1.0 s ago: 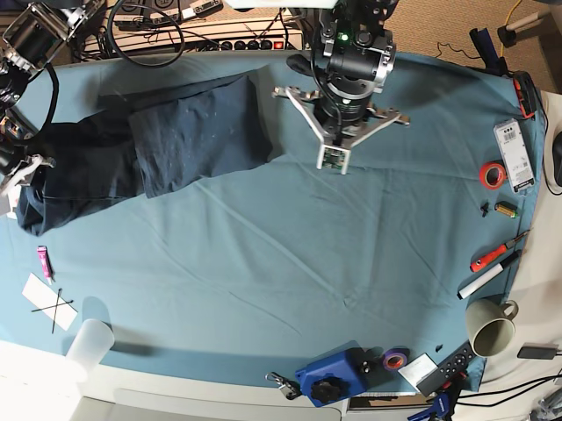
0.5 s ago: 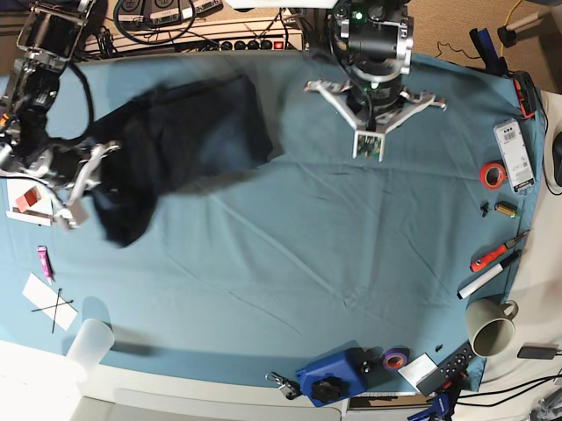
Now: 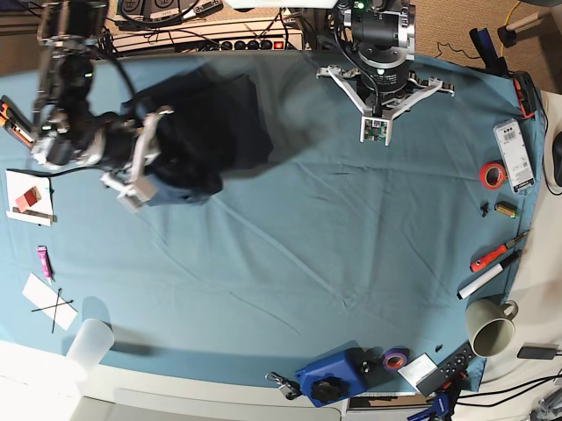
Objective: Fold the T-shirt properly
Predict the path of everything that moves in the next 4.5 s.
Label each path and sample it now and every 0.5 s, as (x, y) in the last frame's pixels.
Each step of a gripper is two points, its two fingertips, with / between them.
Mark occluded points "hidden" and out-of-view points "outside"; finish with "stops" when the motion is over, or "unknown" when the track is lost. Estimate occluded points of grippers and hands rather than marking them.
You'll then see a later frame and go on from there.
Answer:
robot's left gripper: (385, 125)/(384, 124) (385, 120)/(383, 120) (384, 121)/(383, 121) (378, 131)/(377, 131) (442, 134)/(440, 134) (476, 108)/(474, 108) (466, 52)/(465, 52) outside outside outside
robot's right gripper: (182, 152)/(179, 155) (221, 135)/(214, 144) (243, 137)/(236, 150) (198, 170)/(198, 170) (195, 150)/(195, 151) (153, 158)/(152, 158) (158, 63)/(158, 63) outside outside outside

